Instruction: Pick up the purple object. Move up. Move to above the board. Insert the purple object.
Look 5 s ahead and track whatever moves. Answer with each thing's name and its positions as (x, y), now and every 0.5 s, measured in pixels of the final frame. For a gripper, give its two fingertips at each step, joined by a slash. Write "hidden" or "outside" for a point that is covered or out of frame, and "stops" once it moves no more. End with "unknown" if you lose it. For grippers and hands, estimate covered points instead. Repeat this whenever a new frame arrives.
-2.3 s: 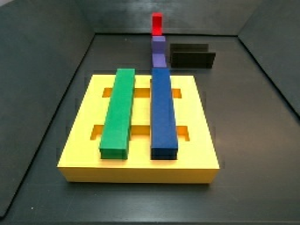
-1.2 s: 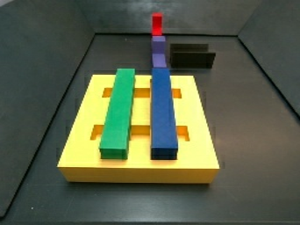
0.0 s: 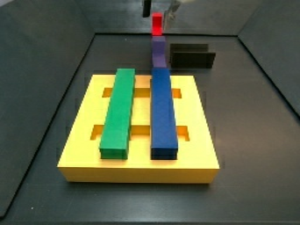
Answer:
robot gripper: (146, 17)/(166, 31) (149, 24)/(162, 40) (157, 30)/(165, 47) (165, 28)/(167, 46) (164, 31)/(165, 49) (162, 34)/(164, 53) (162, 38)/(163, 57) (161, 40)/(161, 59) (160, 38)/(159, 57) (157, 38)/(156, 56) (154, 39)/(154, 55)

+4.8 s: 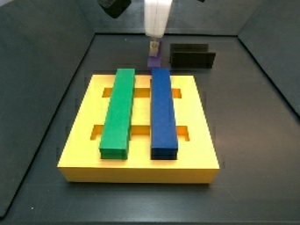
purple three-legged block: (155, 57) (156, 57) (157, 57) (156, 55) (156, 39) (156, 8) (160, 0) (164, 0) (161, 0) (154, 0) (150, 0)
robot gripper: (154, 38)/(153, 56) (155, 41)/(155, 53) (157, 43)/(157, 51) (157, 42)/(156, 50) (156, 32)/(155, 40) outside outside outside outside outside outside

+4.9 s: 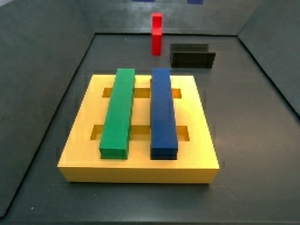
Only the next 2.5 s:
purple three-legged block: (150, 0) (151, 0) (163, 19) (151, 78) (139, 92) (138, 107)
robot gripper: outside outside outside (134, 66)/(168, 67) (123, 81)/(155, 82) (123, 97)/(152, 98)

